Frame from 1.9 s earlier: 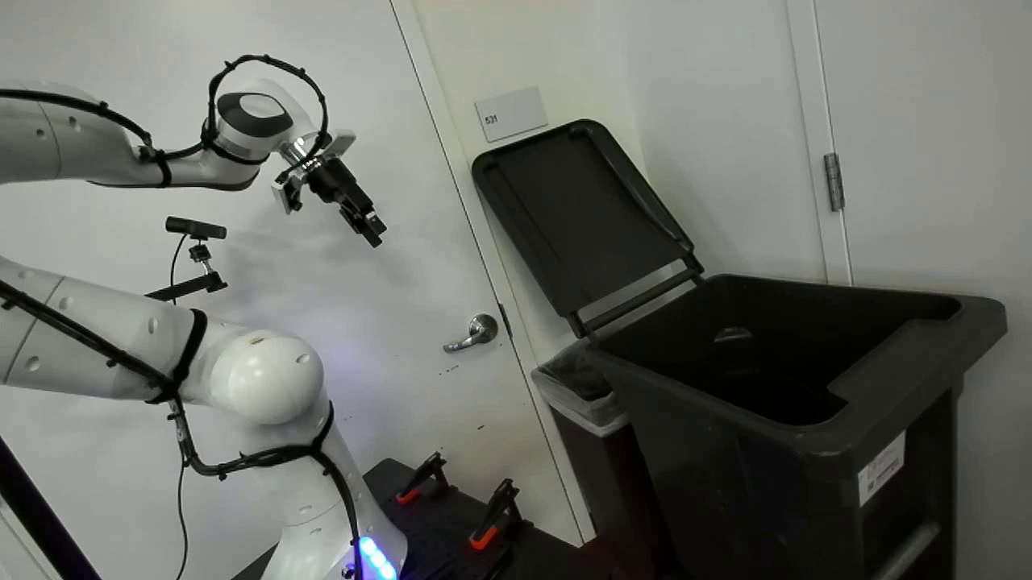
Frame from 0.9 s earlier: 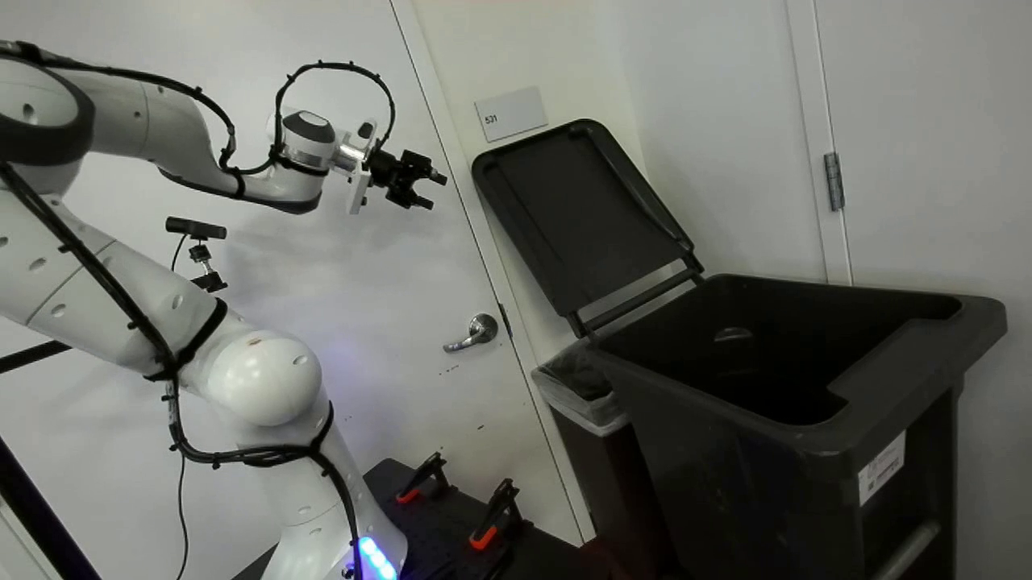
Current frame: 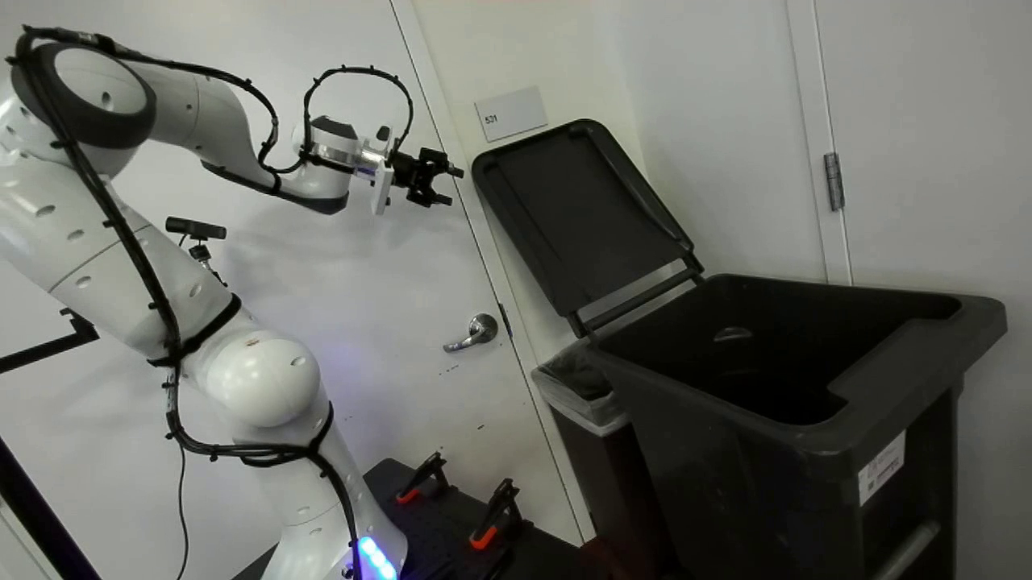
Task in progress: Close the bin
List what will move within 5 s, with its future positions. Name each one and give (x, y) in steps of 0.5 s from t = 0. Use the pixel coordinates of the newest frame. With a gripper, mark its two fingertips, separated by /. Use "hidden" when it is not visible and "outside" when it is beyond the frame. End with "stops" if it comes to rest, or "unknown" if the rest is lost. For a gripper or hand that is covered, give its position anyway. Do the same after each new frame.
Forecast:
black hinged bin lid: (584, 221) (584, 221) (584, 221) (584, 221) (584, 221) (584, 221) (584, 220) (584, 219) (585, 218) (589, 211) (597, 198)
gripper: (463, 175)/(452, 201) (485, 177)/(473, 202) (487, 177)/(475, 202) (496, 173)/(485, 197) (500, 177)/(488, 199) (498, 182)/(484, 202) (502, 177)/(489, 198) (502, 181)/(491, 199) (501, 187)/(495, 197) (505, 175)/(497, 184) (515, 157)/(506, 164)

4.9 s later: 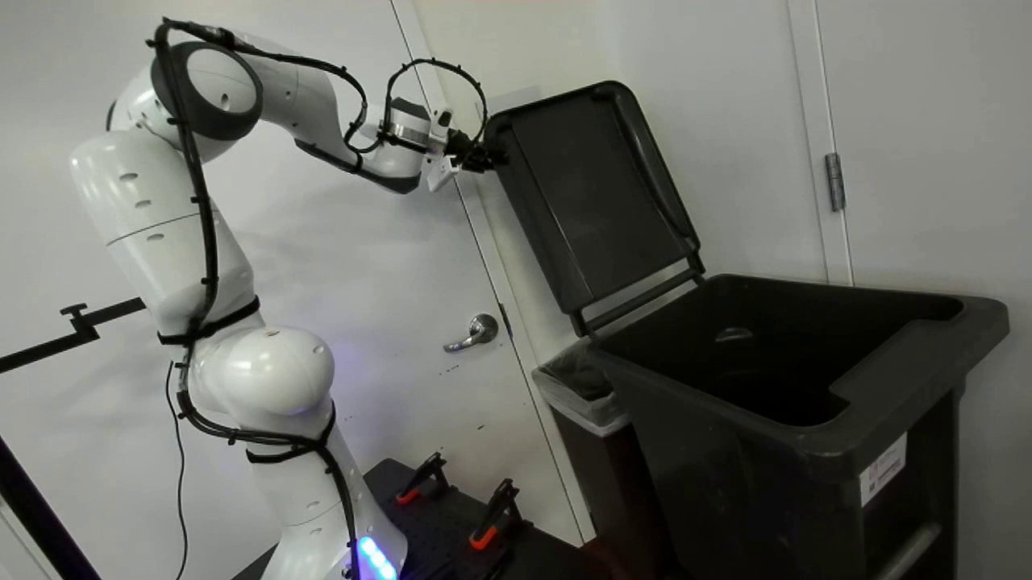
black hinged bin lid: (595, 201) (604, 191) (612, 184) (617, 182) (634, 179) (665, 177) (690, 186) (707, 195) (725, 213) (743, 230) (761, 253)
gripper: (512, 161)/(504, 168) (524, 149)/(514, 154) (537, 143)/(525, 145) (537, 142)/(525, 144) (557, 136)/(544, 136) (597, 142)/(581, 136) (631, 163)/(617, 150) (644, 175)/(630, 160) (644, 186)/(630, 169) (683, 232)/(671, 209) (716, 281)/(706, 253)

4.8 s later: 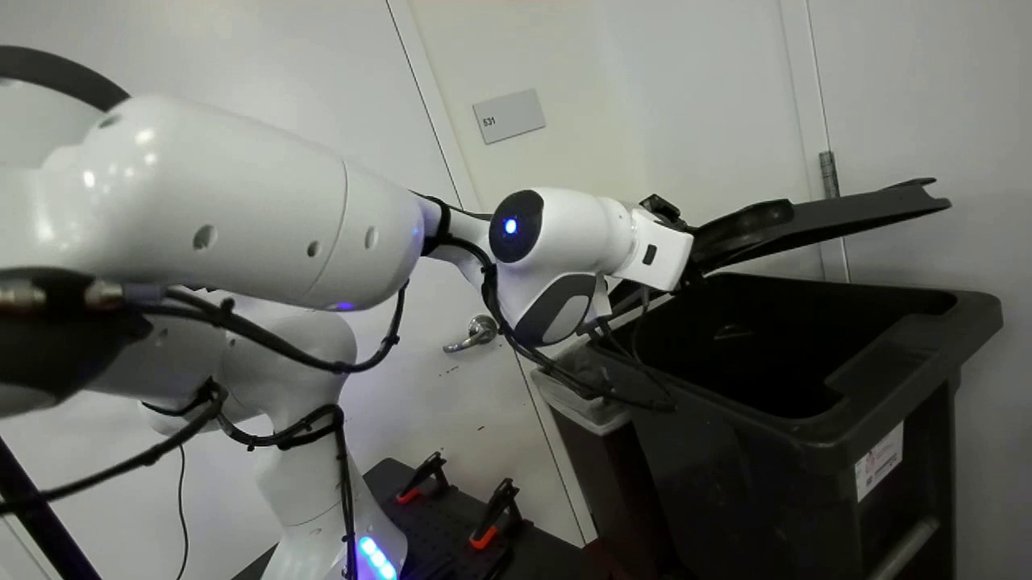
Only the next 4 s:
black hinged bin lid: (756, 243) (768, 267) (774, 277) (785, 302) (787, 312) (789, 332) stops
gripper: (705, 261)/(694, 235) (720, 289)/(710, 260) (725, 303)/(716, 274) (744, 338)/(738, 308) (745, 365)/(739, 323) (721, 421)/(720, 360) (702, 387)/(695, 331) (679, 334)/(659, 295) (690, 308)/(659, 283)

